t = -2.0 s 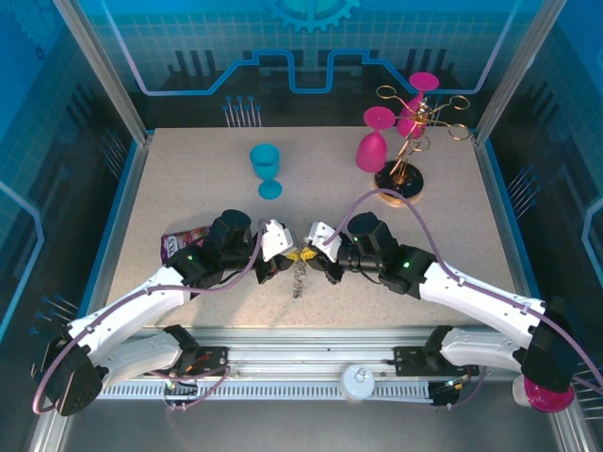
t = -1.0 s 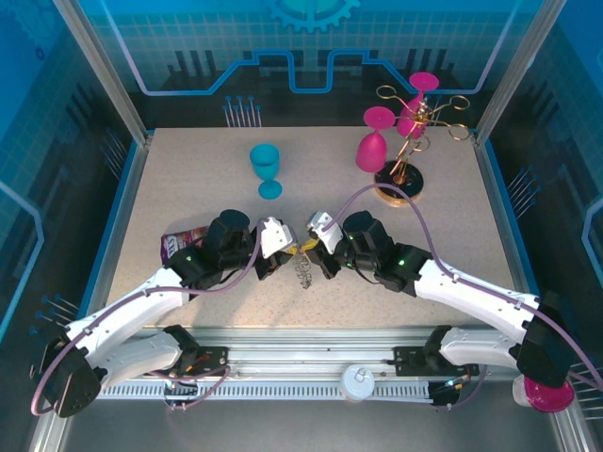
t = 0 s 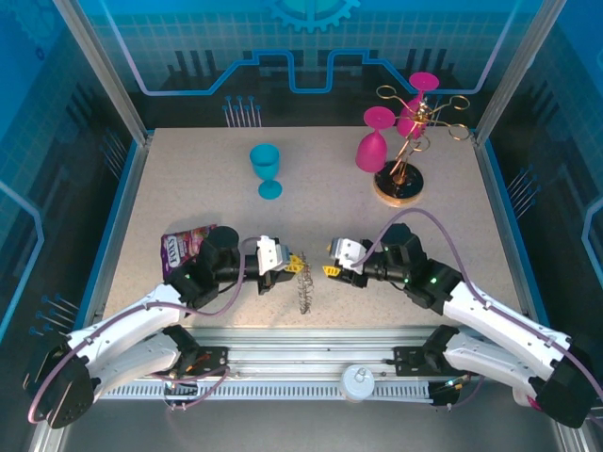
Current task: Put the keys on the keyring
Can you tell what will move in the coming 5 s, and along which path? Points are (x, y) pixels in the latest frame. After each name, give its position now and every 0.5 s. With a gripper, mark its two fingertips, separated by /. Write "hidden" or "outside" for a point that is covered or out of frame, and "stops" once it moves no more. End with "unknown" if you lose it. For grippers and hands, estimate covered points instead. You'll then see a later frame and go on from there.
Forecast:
robot's left gripper: (303, 266)/(303, 266) (308, 265)/(308, 266) (310, 262)/(310, 262) (308, 262)/(308, 262) (307, 259)/(307, 259) (307, 259)/(307, 260) (307, 260)/(307, 261) (305, 252)/(306, 257) (304, 258)/(305, 261) stops
robot's right gripper: (325, 266)/(328, 250) (314, 279)/(317, 259) (311, 269)/(313, 261) (318, 271)/(319, 264) (328, 270)/(334, 251) (314, 267)/(316, 255) (310, 261)/(311, 259) (313, 257)/(314, 256) (308, 260)/(308, 260) (319, 261)/(321, 248) (312, 263)/(314, 252)

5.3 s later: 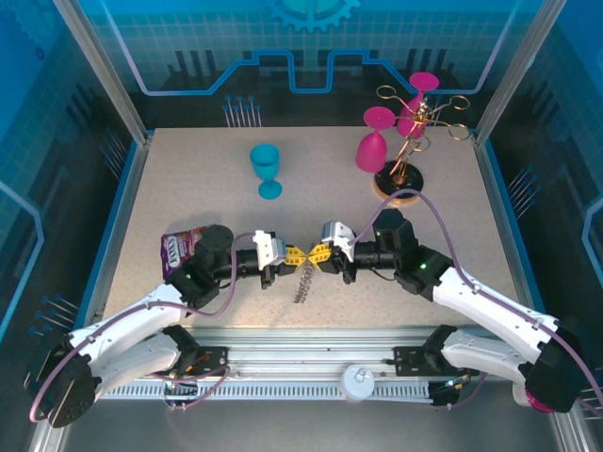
robot's right gripper: (311, 258)/(311, 256) (310, 260)/(310, 260) (309, 262)/(309, 262) (320, 263)/(324, 248) (314, 262)/(316, 256) (315, 260)/(315, 260) (317, 265)/(320, 251) (311, 257)/(311, 256) (314, 256)/(314, 255) (310, 260)/(310, 259) (321, 261)/(324, 249)

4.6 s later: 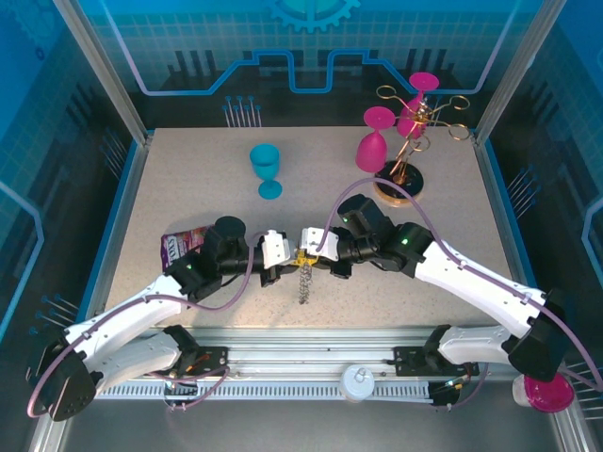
robot's right gripper: (310, 259)/(310, 259) (321, 266)/(324, 254) (316, 265)/(318, 256) (316, 264)/(316, 263) (317, 265)/(317, 264) (319, 265)/(321, 255) (315, 260)/(315, 259) (314, 256)/(314, 255) (312, 259)/(312, 257) (320, 262)/(321, 251) (314, 260)/(315, 252)

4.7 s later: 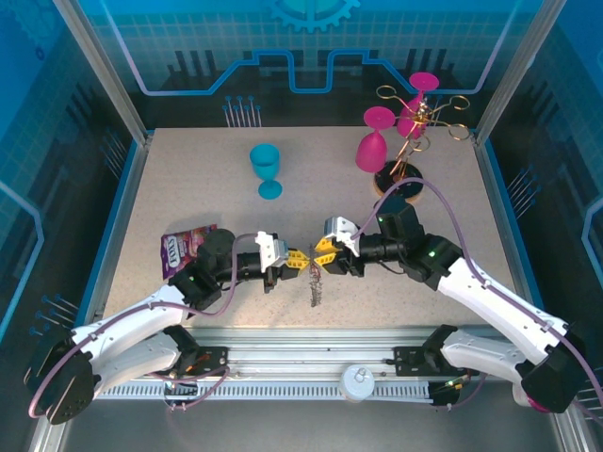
metal disc with keyrings: (315, 276) (310, 275) (306, 274) (308, 273) (305, 273) (306, 269) (308, 263) (311, 257) (299, 259) (287, 261) (288, 261)
key with red tag: (315, 269) (315, 267) (316, 265) (314, 265) (316, 263) (316, 255) (314, 246) (313, 237) (318, 247) (322, 256) (328, 263)
robot's left gripper: (309, 262)/(309, 262) (310, 261)/(310, 261) (310, 260)/(310, 260) (310, 260)/(310, 260) (311, 258)/(311, 259) (310, 260)/(310, 260) (307, 258)/(307, 259) (294, 244)/(304, 266) (214, 208)/(250, 219) (214, 213)/(251, 216) (201, 212)/(239, 213)
robot's right gripper: (317, 260)/(317, 251) (317, 266)/(317, 259) (315, 263)/(315, 259) (313, 266)/(314, 257) (316, 270)/(318, 259) (318, 260)/(318, 259) (322, 256)/(322, 255) (316, 238)/(316, 238) (271, 228)/(271, 227) (315, 254)/(315, 253) (363, 244)/(368, 229)

